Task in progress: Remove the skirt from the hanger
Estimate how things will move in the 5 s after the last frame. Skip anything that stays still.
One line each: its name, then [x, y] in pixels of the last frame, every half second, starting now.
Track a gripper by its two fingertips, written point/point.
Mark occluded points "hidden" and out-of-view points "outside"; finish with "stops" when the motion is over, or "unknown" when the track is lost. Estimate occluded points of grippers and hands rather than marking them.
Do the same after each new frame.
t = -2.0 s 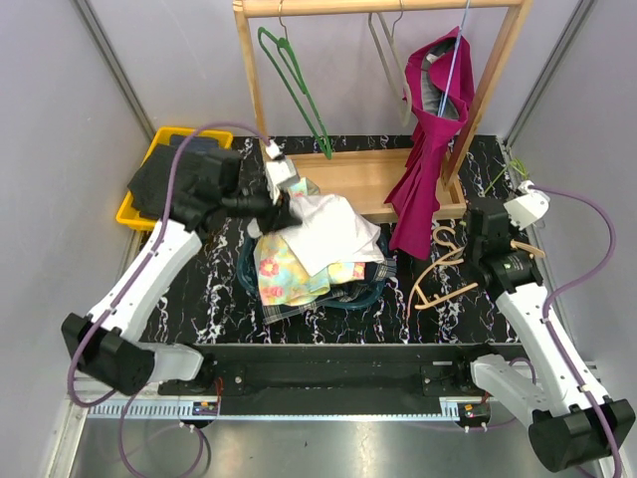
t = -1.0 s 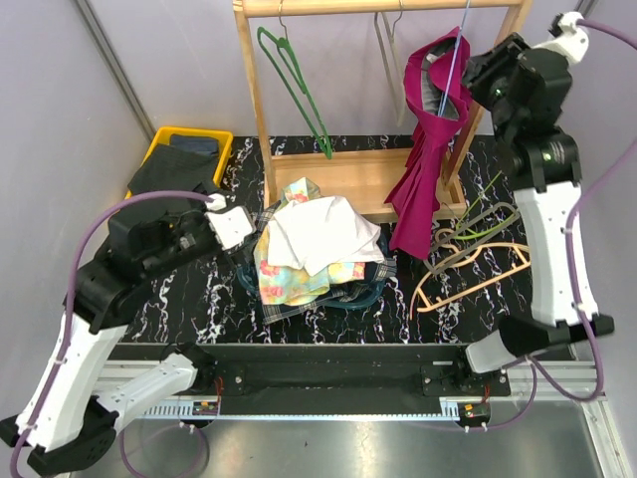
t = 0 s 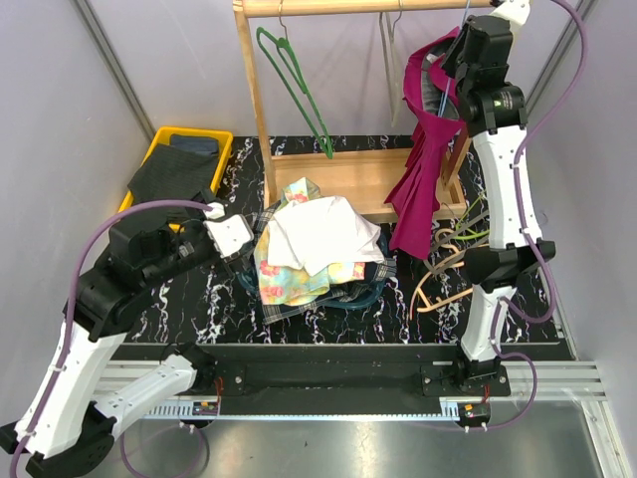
magenta pleated skirt: [429, 142] [428, 140] [431, 126] [431, 174] [423, 254] [381, 275] [386, 264] [353, 264] [352, 274] [412, 283] [403, 279]
light blue hanger: [451, 68] [450, 66] [453, 58] [450, 112] [460, 206] [452, 230] [437, 231] [424, 231] [447, 233] [494, 261] [408, 228]
robot's left gripper: [232, 204]/[254, 247] [231, 204]/[254, 247] [231, 205]/[254, 248] [237, 197]/[261, 244] [259, 153]/[280, 209] [279, 161]/[296, 211] [298, 172]/[299, 174] [272, 172]/[273, 175] [235, 187]/[237, 189] [238, 169]/[262, 205] [255, 135]/[276, 185]
robot's right gripper: [453, 49]/[464, 54] [455, 56]/[455, 56] [461, 25]/[461, 25] [444, 93]/[444, 93] [453, 225]/[453, 225] [435, 216]/[435, 216] [419, 214]/[419, 214] [425, 228]/[425, 228] [450, 233]/[450, 233] [481, 247]/[481, 247] [395, 220]/[395, 220]

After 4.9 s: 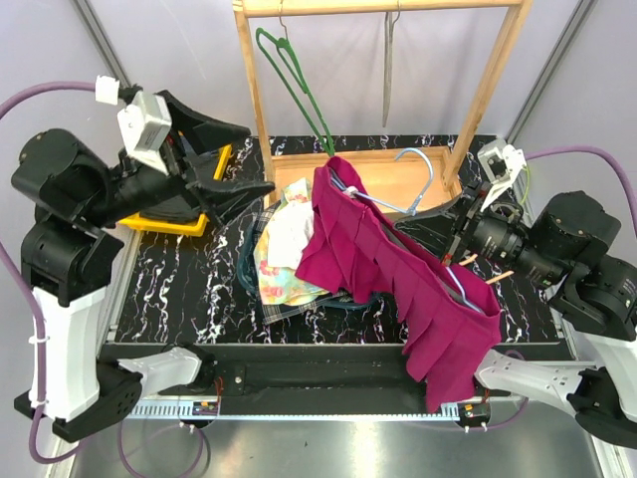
magenta pleated skirt: [406, 279] [385, 280] [378, 281] [367, 278] [338, 273] [326, 268] [330, 280] [319, 296] [341, 236] [311, 222] [295, 206]
light blue hanger: [410, 229] [393, 225] [387, 224] [381, 217] [356, 228] [349, 239] [366, 262] [381, 272] [430, 210] [408, 181] [437, 190]
robot's left gripper: [251, 131]/[274, 180] [282, 137]/[303, 181] [284, 138]/[302, 177] [289, 162]/[289, 163] [286, 158]/[286, 158] [288, 161]/[288, 162] [286, 158]/[287, 160] [282, 152]/[283, 155] [286, 175]/[290, 185] [274, 141]/[300, 174] [289, 141]/[289, 141]
robot's right gripper: [397, 221]/[397, 221] [378, 220]/[378, 220] [375, 221]/[375, 221] [368, 217]/[368, 217] [327, 214]/[327, 214] [319, 228]/[319, 228] [344, 235]/[344, 235] [358, 268]/[358, 268] [414, 183]/[414, 183] [389, 163]/[389, 163] [400, 156]/[400, 156]

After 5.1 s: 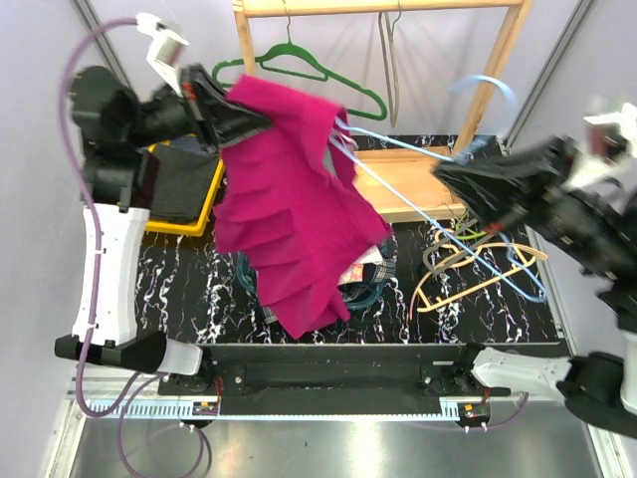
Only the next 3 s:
magenta pleated skirt: [294, 201] [237, 145] [295, 192] [306, 238] [303, 254] stops
light blue hanger: [448, 194] [519, 237] [502, 253] [473, 258] [457, 260] [463, 277] [467, 282]
robot's left gripper: [270, 118]/[270, 119] [220, 47]/[221, 49] [286, 89]/[286, 90] [306, 202]/[306, 204] [288, 203]/[302, 237] [206, 131]/[250, 168] [163, 181]/[212, 201]
robot's right gripper: [437, 163]/[437, 163] [517, 190]/[517, 190] [520, 226]/[520, 226] [502, 212]/[502, 212] [474, 199]/[505, 217] [464, 186]/[498, 205] [448, 170]/[480, 187]

